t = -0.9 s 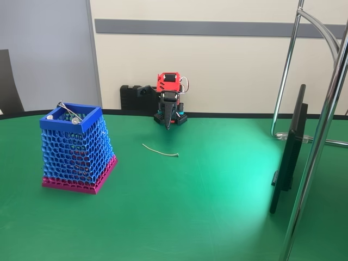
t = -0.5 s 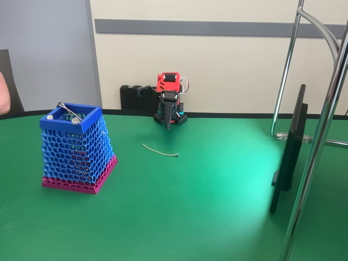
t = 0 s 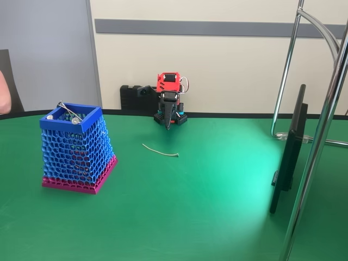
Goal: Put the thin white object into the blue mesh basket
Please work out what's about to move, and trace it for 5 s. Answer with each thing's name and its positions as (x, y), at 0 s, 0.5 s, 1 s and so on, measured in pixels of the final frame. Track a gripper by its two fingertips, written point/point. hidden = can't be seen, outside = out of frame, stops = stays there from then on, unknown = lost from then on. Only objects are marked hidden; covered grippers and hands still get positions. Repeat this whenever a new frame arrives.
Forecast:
thin white bent nail: (160, 152) (160, 152) (160, 152) (160, 152) (160, 152) (160, 152) (160, 152) (160, 152) (161, 151) (159, 145) (150, 135)
black robot gripper: (167, 129)/(167, 128) (167, 129)/(167, 128) (168, 131)/(168, 130) (169, 132)/(169, 131) (171, 136)/(171, 135) (171, 140)/(171, 138) (171, 148)/(171, 142) (173, 154)/(173, 148) (174, 156)/(174, 152) (172, 149)/(172, 148) (165, 136)/(165, 135)

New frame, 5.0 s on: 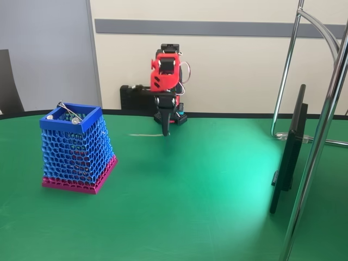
thin white bent nail: (150, 135) (124, 120) (97, 104) (79, 100) (74, 113) stops
black robot gripper: (165, 136)/(165, 135) (137, 114)/(137, 114) (108, 92)/(109, 94) (86, 84)/(89, 88) (74, 96)/(83, 105) (83, 87)/(91, 97) (122, 102)/(125, 107) (158, 120)/(159, 120) (163, 125)/(163, 124) (165, 127)/(165, 126) (167, 129)/(167, 128)

